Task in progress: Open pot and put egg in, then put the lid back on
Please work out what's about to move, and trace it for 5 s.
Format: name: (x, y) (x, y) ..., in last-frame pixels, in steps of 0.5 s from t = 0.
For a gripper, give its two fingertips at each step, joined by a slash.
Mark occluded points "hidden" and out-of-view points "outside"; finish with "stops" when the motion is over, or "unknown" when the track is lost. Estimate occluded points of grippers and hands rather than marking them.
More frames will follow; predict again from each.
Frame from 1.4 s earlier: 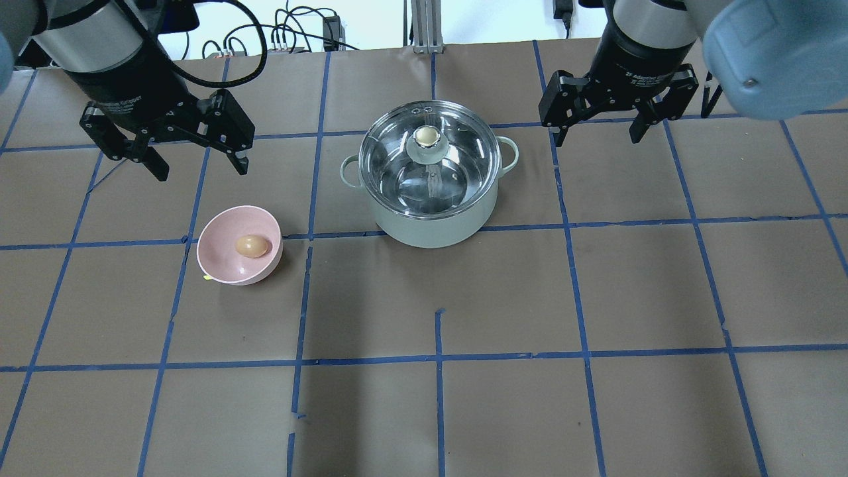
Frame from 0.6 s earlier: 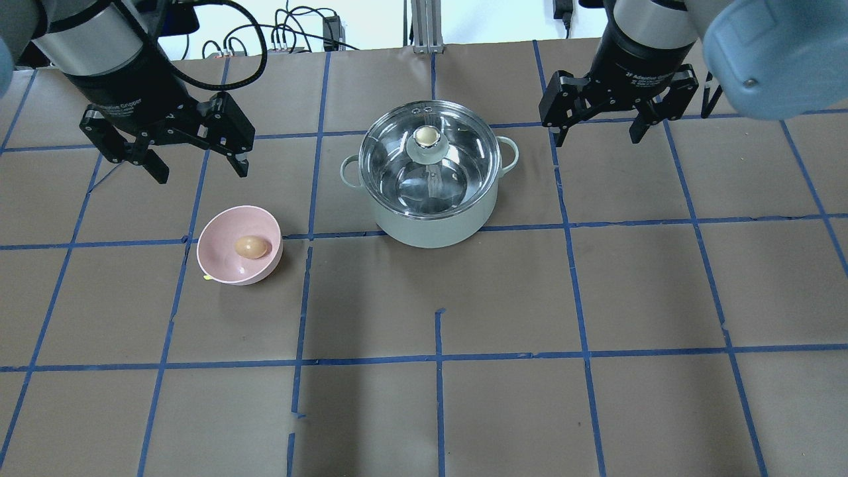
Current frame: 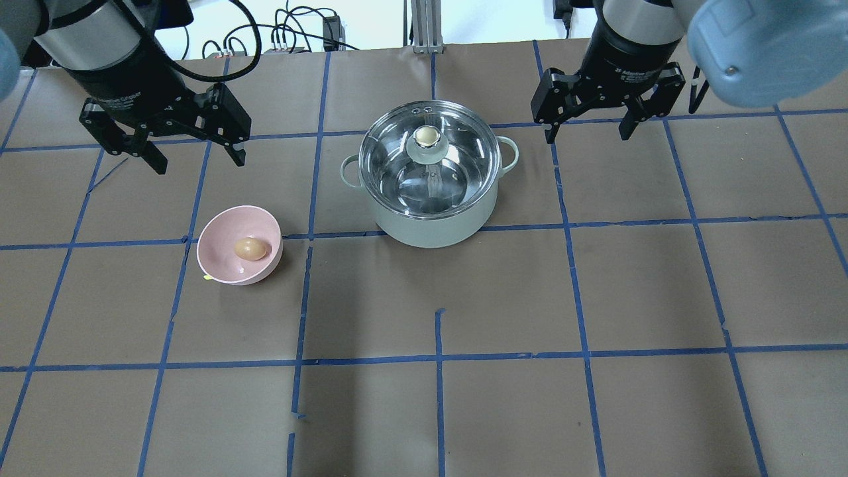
glass pot lid: (429, 158) (429, 158) (429, 158) (429, 158) (429, 158) (429, 158) (429, 157) (438, 136) (518, 129) (585, 142) (598, 153)
robot's left gripper: (170, 167)/(241, 158) (177, 166)/(242, 154) (174, 172)/(234, 152) (163, 179)/(217, 155) (173, 197)/(221, 167) (195, 222)/(233, 186) (209, 246)/(239, 206) (225, 266)/(249, 224) (228, 271)/(251, 228) stops
robot's right gripper: (548, 135)/(618, 133) (455, 100)/(517, 95) (392, 129)/(446, 125) (398, 147)/(450, 140) (404, 144)/(456, 137) (405, 141)/(455, 135) (417, 140)/(445, 136) (415, 116)/(445, 112) (518, 91)/(554, 89) (599, 141)/(637, 140) (601, 143)/(638, 140)

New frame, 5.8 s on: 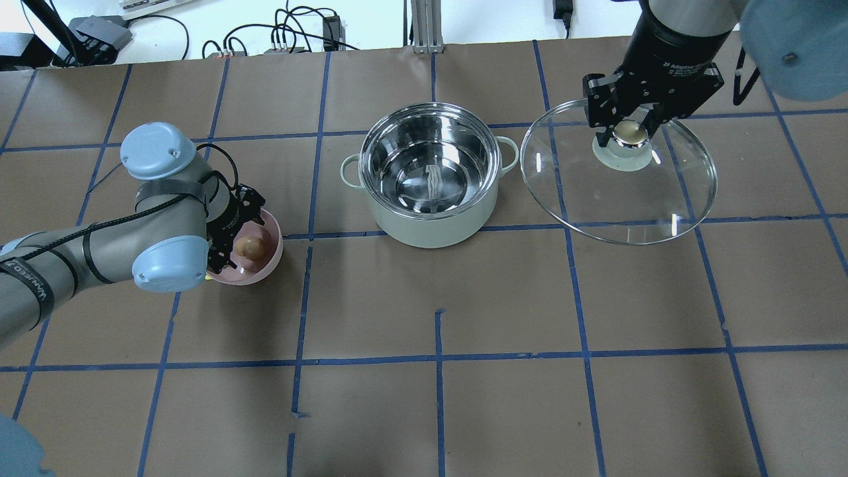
brown egg: (250, 246) (250, 246) (250, 246) (250, 246) (250, 246) (252, 245) (253, 243) (251, 237) (250, 229) (269, 199) (287, 168)
robot's left gripper: (235, 264)/(260, 224) (236, 265)/(261, 226) (238, 266)/(262, 228) (241, 266)/(262, 233) (242, 266)/(262, 234) (245, 265)/(263, 237) (251, 261)/(264, 241) (251, 256)/(263, 237) (248, 245)/(260, 225) (244, 221)/(257, 201) (275, 186)/(285, 163)
robot's right gripper: (602, 143)/(641, 140) (602, 143)/(640, 141) (604, 143)/(642, 140) (609, 143)/(647, 138) (621, 141)/(660, 135) (615, 141)/(654, 136) (614, 141)/(653, 136) (614, 141)/(652, 136) (609, 143)/(648, 138) stops

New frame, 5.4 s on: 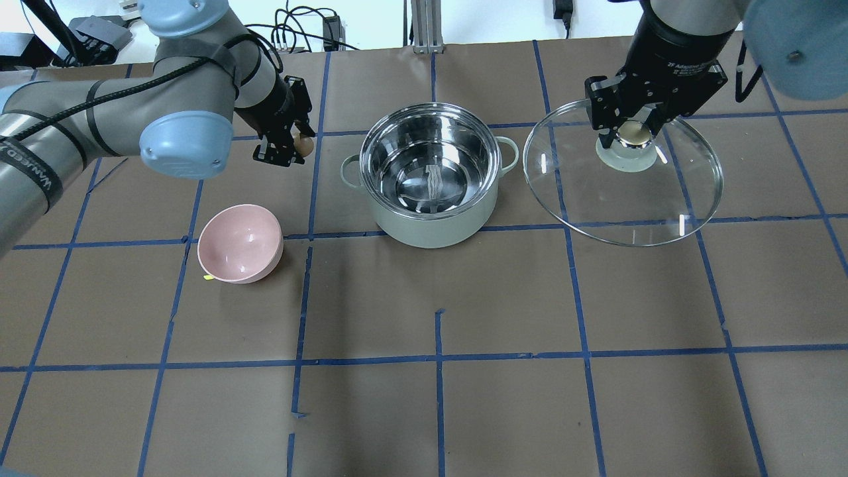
glass pot lid: (623, 172) (623, 173) (623, 173) (624, 173) (624, 171) (615, 146) (574, 121) (495, 120) (449, 131) (425, 145) (426, 151)
brown egg: (302, 144) (340, 134) (394, 120) (415, 123) (420, 131) (419, 140) (419, 147) stops
robot's left gripper: (300, 159)/(309, 136) (359, 130)/(367, 106) (401, 126)/(408, 102) (416, 134)/(423, 111) (417, 143)/(425, 121) (410, 148)/(424, 111) (354, 142)/(374, 101) (240, 167)/(283, 128) (149, 186)/(223, 162) (118, 165)/(197, 154) (161, 138)/(232, 135)
robot's right gripper: (606, 144)/(645, 139) (607, 144)/(645, 139) (606, 145)/(644, 140) (607, 145)/(645, 140) (607, 143)/(645, 139) (604, 120)/(641, 115) (555, 85)/(588, 79) (474, 102)/(504, 95) (415, 117)/(443, 112) (411, 124)/(439, 119) (412, 134)/(439, 129)

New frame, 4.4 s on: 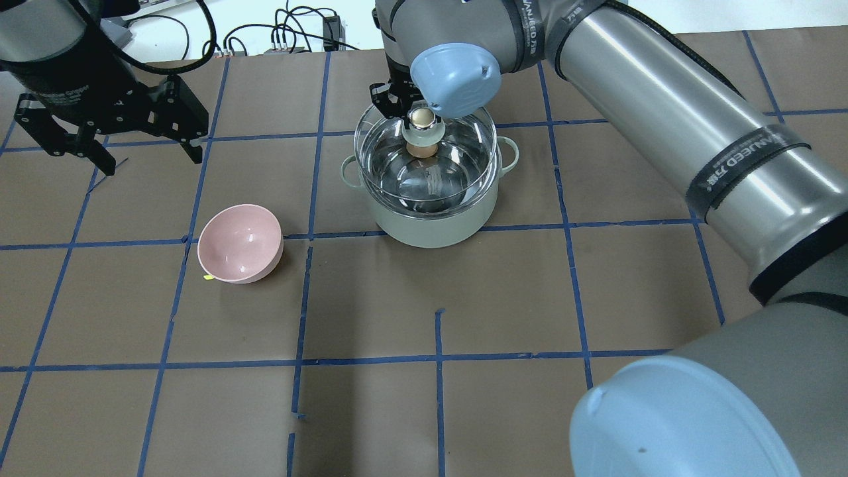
robot's left gripper: (118, 170)/(198, 158) (151, 141)/(223, 136) (171, 142)/(242, 138) (146, 155)/(221, 152) (151, 176)/(227, 167) stops
robot's right gripper: (411, 123)/(439, 118) (412, 133)/(439, 128) (412, 137)/(440, 131) (415, 142)/(442, 136) (416, 144)/(443, 138) (420, 143)/(448, 136) (418, 116)/(472, 105) (511, 107)/(578, 100) (543, 119)/(617, 114) (550, 123)/(627, 118) (559, 118)/(636, 115)

